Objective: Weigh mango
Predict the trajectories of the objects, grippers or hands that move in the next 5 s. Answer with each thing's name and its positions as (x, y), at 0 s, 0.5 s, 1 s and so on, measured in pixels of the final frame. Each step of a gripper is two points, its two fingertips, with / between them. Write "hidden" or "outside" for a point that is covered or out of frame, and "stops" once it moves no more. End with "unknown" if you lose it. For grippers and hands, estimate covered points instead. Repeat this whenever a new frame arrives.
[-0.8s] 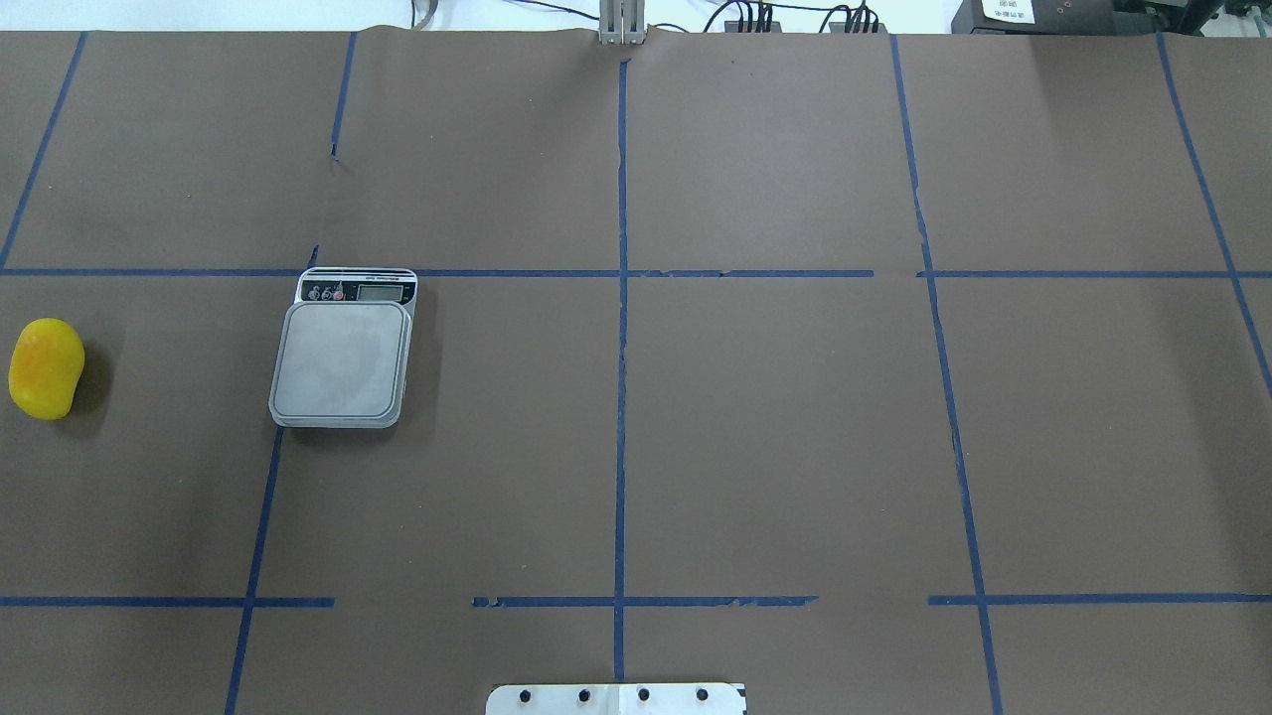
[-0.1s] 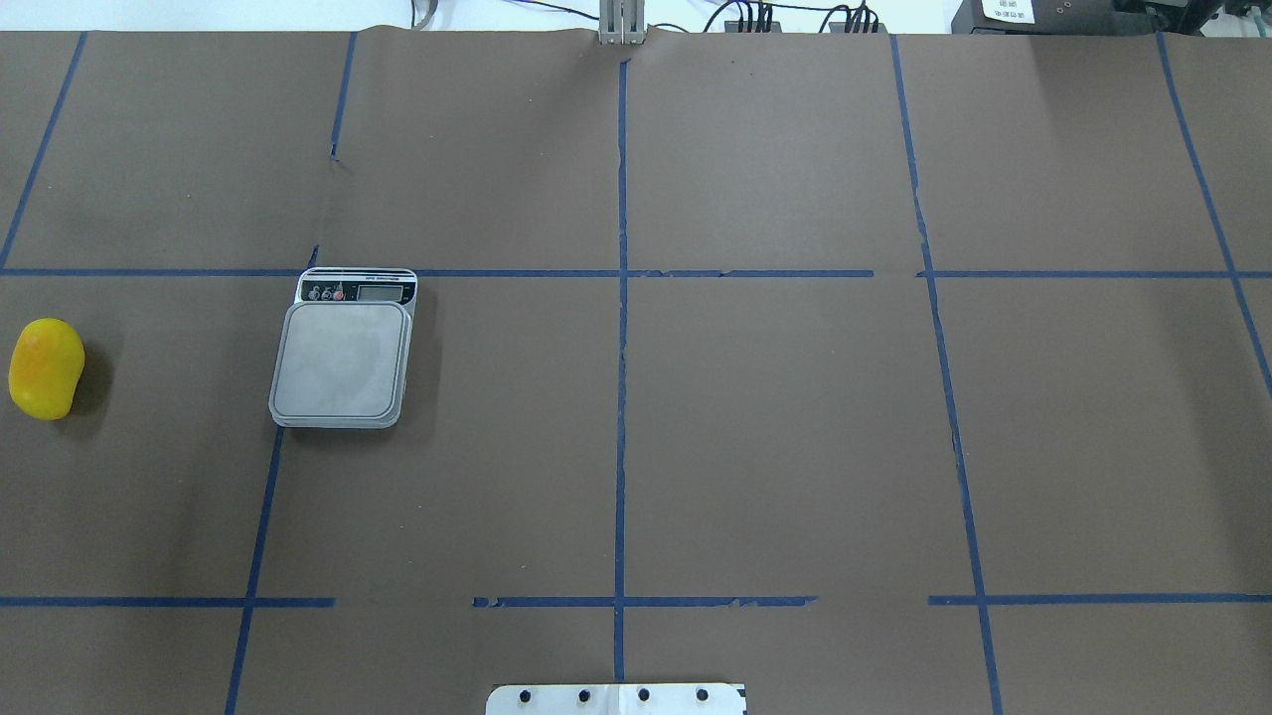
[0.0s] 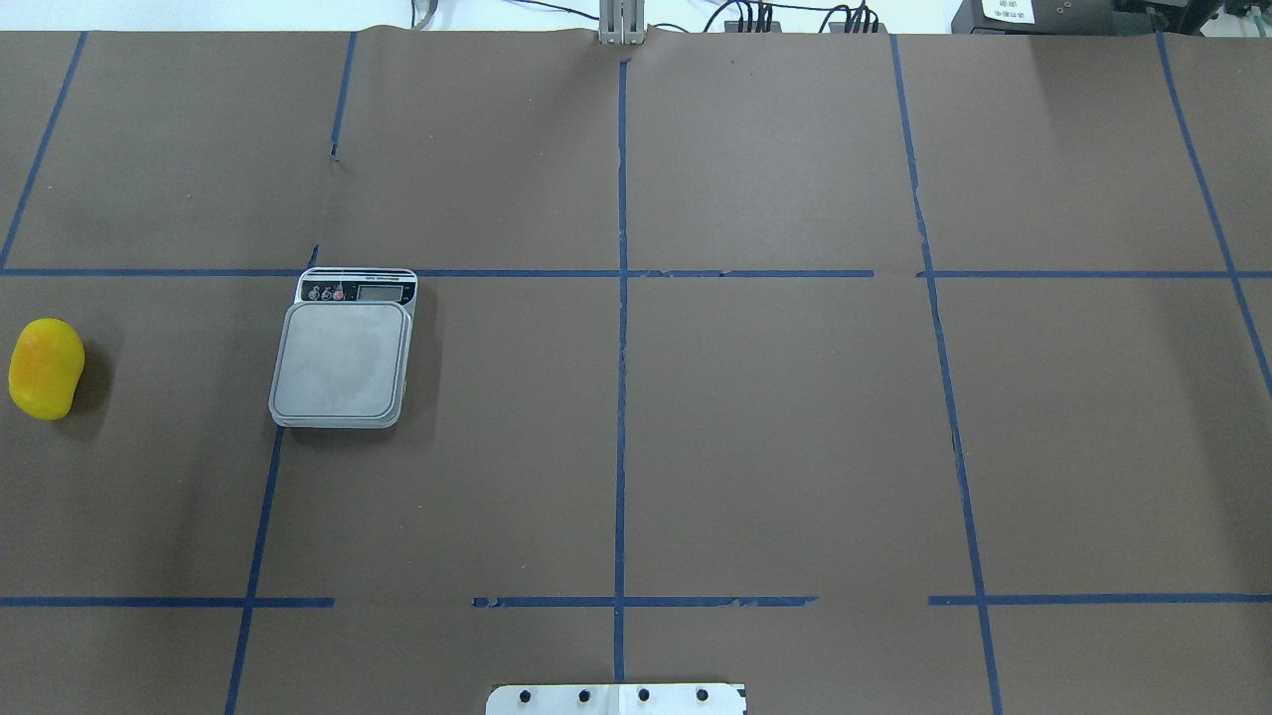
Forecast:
yellow mango: (46, 367) (46, 367) (46, 367) (46, 367) (49, 366) (100, 343) (249, 363) (315, 379) (338, 376) (334, 360) (330, 349)
black gripper: outside outside (33, 336)/(25, 342) (65, 358)/(57, 362) (79, 368)/(71, 370) (134, 345)/(126, 349) (281, 363)/(273, 366) (347, 379)/(340, 375) (369, 377)/(362, 371) (366, 362)/(358, 353) (362, 353)/(356, 336)

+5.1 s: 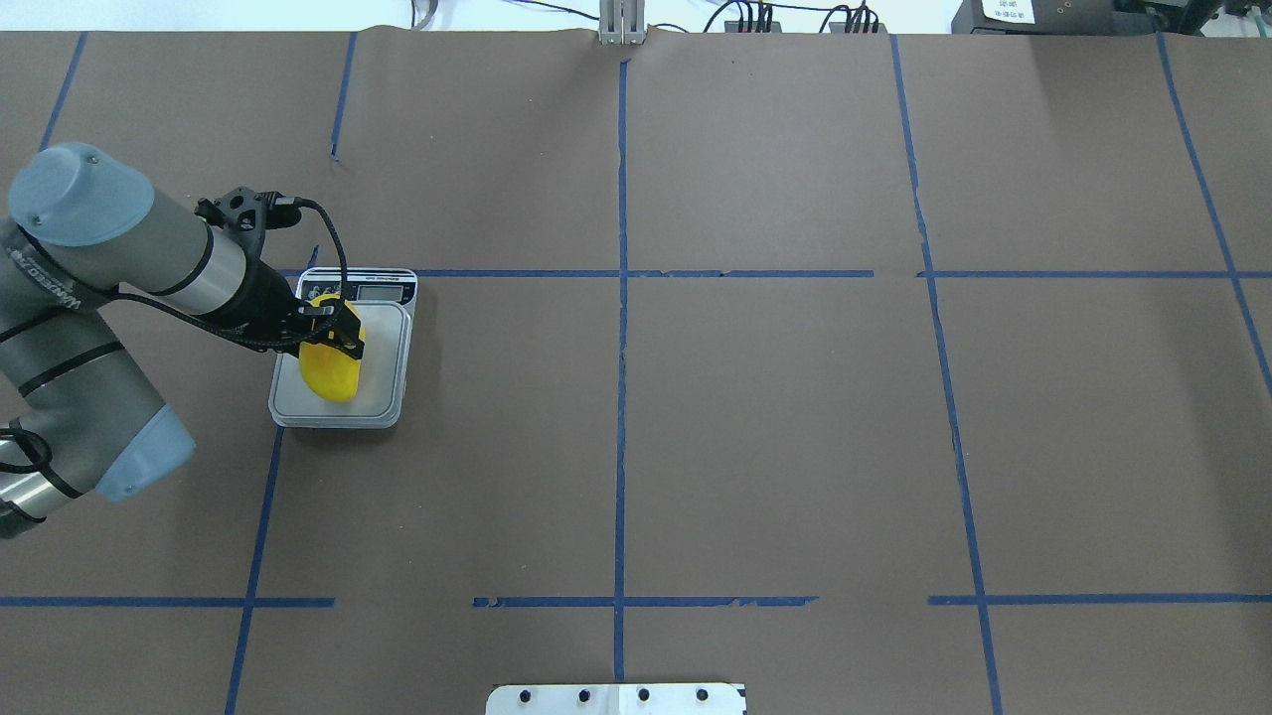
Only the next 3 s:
black gripper: (362, 352)/(356, 334) (343, 321)/(337, 307) (276, 295)/(269, 287) (102, 278)/(94, 282) outside outside outside

